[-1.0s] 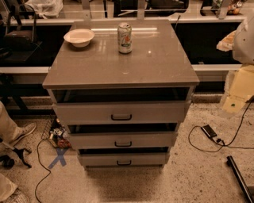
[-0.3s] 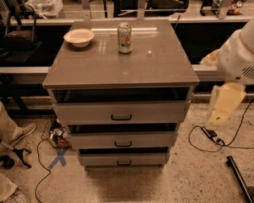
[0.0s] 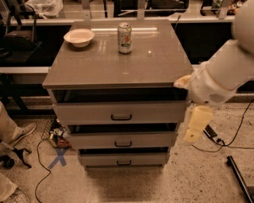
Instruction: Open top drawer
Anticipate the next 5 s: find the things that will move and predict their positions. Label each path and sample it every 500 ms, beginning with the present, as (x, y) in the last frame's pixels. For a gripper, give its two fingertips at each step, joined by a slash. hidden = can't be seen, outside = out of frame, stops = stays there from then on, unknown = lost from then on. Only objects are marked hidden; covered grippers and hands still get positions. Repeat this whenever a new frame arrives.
gray drawer with black handle: (121, 104) (121, 104) (121, 104) (121, 104) (121, 104) (121, 104) (121, 104) (121, 106) (121, 113) (121, 114) (121, 115)
robot gripper with yellow fingers: (174, 84)/(188, 143) (156, 97)/(167, 152) (147, 103)/(157, 153) (151, 101)/(157, 146) (156, 98)/(160, 140) (154, 95)/(157, 136) (152, 97)/(153, 129) (151, 104)/(151, 125) (152, 115)/(153, 125) (154, 117)/(154, 127) (154, 118)/(155, 128)

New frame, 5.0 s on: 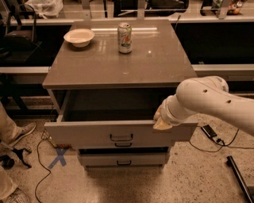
gray drawer with black handle: (121, 115) (121, 115) (121, 115) (121, 115) (121, 115) (121, 116) (121, 117) (121, 123) (121, 125) stops
robot gripper with yellow fingers: (154, 118)/(155, 128) (155, 113)/(156, 132) (158, 100)/(159, 143) (155, 102)/(159, 146) (152, 104)/(160, 149) (153, 114)/(159, 145) (158, 122)/(160, 139) (161, 132)/(163, 146) (163, 135)/(165, 149) (163, 135)/(166, 150) (166, 125)/(169, 156)

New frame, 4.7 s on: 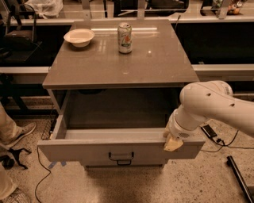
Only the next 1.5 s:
robot gripper with yellow fingers: (164, 135)/(166, 149) (167, 121)/(171, 159) (178, 106)/(182, 156) (189, 97)/(192, 150)

